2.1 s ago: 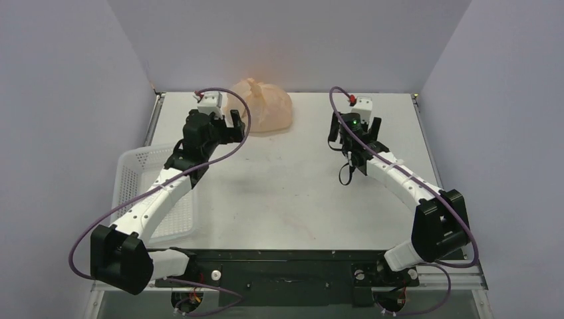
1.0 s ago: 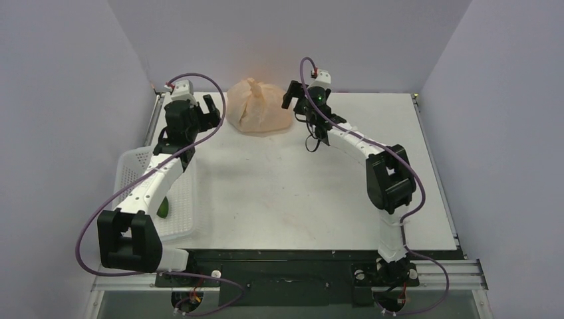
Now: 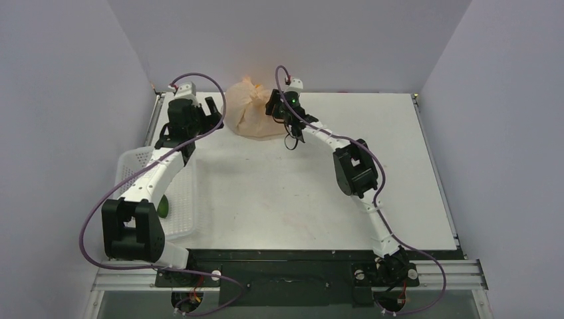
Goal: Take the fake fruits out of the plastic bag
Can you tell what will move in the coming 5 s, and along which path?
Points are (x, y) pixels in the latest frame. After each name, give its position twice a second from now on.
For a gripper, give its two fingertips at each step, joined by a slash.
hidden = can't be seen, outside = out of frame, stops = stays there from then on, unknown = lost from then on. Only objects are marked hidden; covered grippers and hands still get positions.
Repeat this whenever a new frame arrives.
translucent orange plastic bag: (256, 110) (258, 118) (262, 141) (260, 169) (262, 175) (263, 177) (267, 178) (272, 179) stops
robot's left gripper: (198, 122)/(221, 116) (208, 122)/(230, 118) (224, 127)/(246, 128) (240, 139)/(261, 145) (248, 152)/(266, 160) (261, 159)/(263, 160) (268, 161)/(269, 162) (270, 162)/(271, 162) stops
robot's right gripper: (266, 107)/(278, 108) (273, 129)/(275, 129) (278, 158)/(279, 158) (279, 185)/(280, 184) (280, 186)/(282, 186) (280, 185)/(281, 184) (279, 189)/(289, 187) (275, 180)/(290, 178) (287, 172)/(305, 173) (284, 167)/(301, 166) (276, 174)/(290, 172)

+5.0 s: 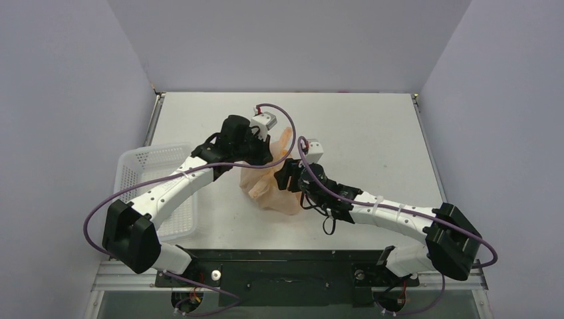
robot's left gripper: (272, 158)/(273, 158) (270, 157)/(271, 157) (263, 155)/(265, 155) (260, 152)/(261, 153) (259, 151)/(260, 151) (259, 151)/(260, 152) (258, 150)/(259, 151) (257, 150)/(258, 150) (258, 150)/(259, 151) (259, 151)/(260, 151) (254, 147)/(255, 148)
robot's right gripper: (276, 174)/(289, 172) (282, 174)/(284, 174) (288, 180)/(290, 180) (296, 184)/(298, 184) (281, 176)/(302, 170) (273, 176)/(289, 170) (287, 171)/(289, 171) (290, 175)/(295, 174) (280, 174)/(294, 171) (281, 174)/(286, 173) (296, 178)/(298, 178)

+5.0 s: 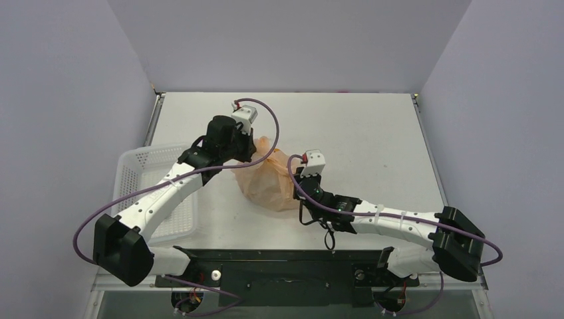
robot's left gripper: (254, 148)/(255, 148) (251, 146)/(252, 146) (252, 145)/(253, 146) (252, 145)/(253, 145) (246, 143)/(250, 144) (245, 136)/(261, 144) (267, 153)/(285, 170) (258, 152)/(259, 153) (244, 139)/(246, 140) (250, 140)/(251, 141) (241, 137)/(243, 137)
robot's right gripper: (294, 177)/(296, 177) (306, 185)/(310, 184) (287, 172)/(304, 168) (288, 173)/(295, 171) (309, 180)/(311, 179) (307, 181)/(309, 180) (304, 182)/(306, 182) (303, 183)/(305, 183) (304, 187)/(312, 187) (295, 148)/(312, 146) (325, 168)/(326, 168)

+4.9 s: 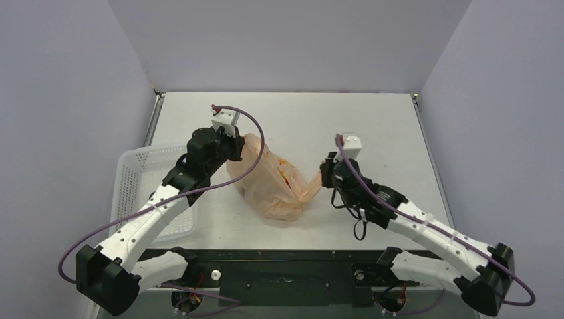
translucent orange plastic bag: (273, 181) (266, 182) (264, 182) (265, 182) (265, 182) (276, 171) (281, 172) (285, 166) (302, 152) (304, 163) (302, 162)
red fake grape bunch: (286, 182) (267, 182) (264, 182) (267, 182) (267, 182) (282, 185) (282, 187) (279, 167) hidden (304, 159) (304, 163)
robot's left gripper: (244, 138)/(245, 138) (237, 134)/(238, 134) (240, 135)/(241, 135) (241, 135)/(242, 136) (242, 136)/(245, 137) (232, 131)/(258, 141) (259, 139)/(280, 154) (268, 153)/(272, 155) (258, 142)/(259, 142) (264, 151)/(265, 151) (265, 150)/(266, 150)
robot's right gripper: (320, 166)/(322, 166) (295, 201)/(296, 201) (268, 209)/(276, 201) (268, 173)/(285, 165) (268, 184)/(279, 180) (298, 160)/(300, 159) (304, 151)/(305, 151) (310, 145)/(312, 145) (345, 108)/(347, 108) (302, 142)/(316, 139) (299, 132)/(322, 130)

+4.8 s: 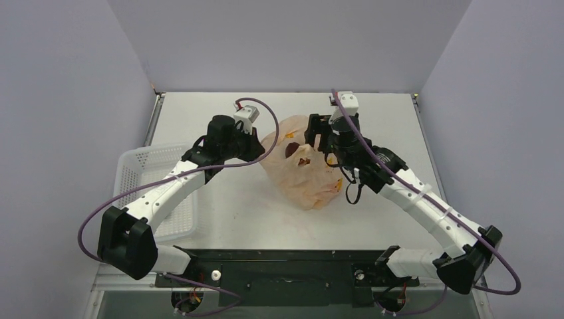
translucent orange plastic bag: (303, 162) (300, 161) (300, 172) (301, 175) (301, 175) (305, 176) (305, 178) (305, 179) (303, 173) (302, 168) (300, 164)
red fake grape bunch: (304, 162) (305, 165) (301, 171) (301, 174) (302, 173) (307, 173) hidden hidden hidden hidden hidden
robot's left gripper: (264, 150)/(265, 150) (265, 150)/(266, 151) (265, 151)/(269, 153) (252, 165)/(270, 164) (260, 208)/(272, 210) (293, 206)/(311, 214) (281, 208)/(301, 211) (279, 209)/(297, 203) (283, 207)/(284, 207) (277, 205)/(280, 204) (260, 183)/(281, 182)
robot's right gripper: (305, 134)/(330, 132) (290, 171)/(301, 168) (287, 208)/(293, 206) (296, 213)/(301, 212) (294, 205)/(304, 202) (312, 195)/(335, 194) (306, 172)/(329, 167) (302, 174)/(324, 162) (302, 132)/(305, 131) (285, 119)/(286, 119) (288, 130)/(306, 127)

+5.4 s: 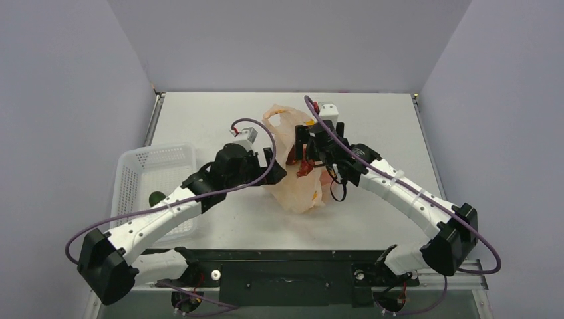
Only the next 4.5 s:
translucent orange plastic bag: (298, 161) (299, 166) (299, 171) (298, 174) (298, 175) (298, 175) (298, 170) (298, 165) (299, 165) (300, 171)
robot's left gripper: (263, 173)/(285, 172) (271, 152)/(289, 152) (251, 141)/(255, 141) (242, 161)/(261, 160) (280, 165)/(296, 167) (297, 123)/(309, 121) (276, 140)/(291, 139) (263, 166)/(278, 167) (281, 158)/(299, 160) (288, 161)/(309, 165)
robot's right gripper: (297, 148)/(324, 145) (312, 183)/(330, 181) (324, 209)/(325, 209) (310, 195)/(320, 194) (301, 205)/(319, 201) (303, 219)/(304, 219) (300, 212)/(312, 209) (308, 178)/(329, 174) (317, 179)/(334, 176) (326, 181)/(337, 180)

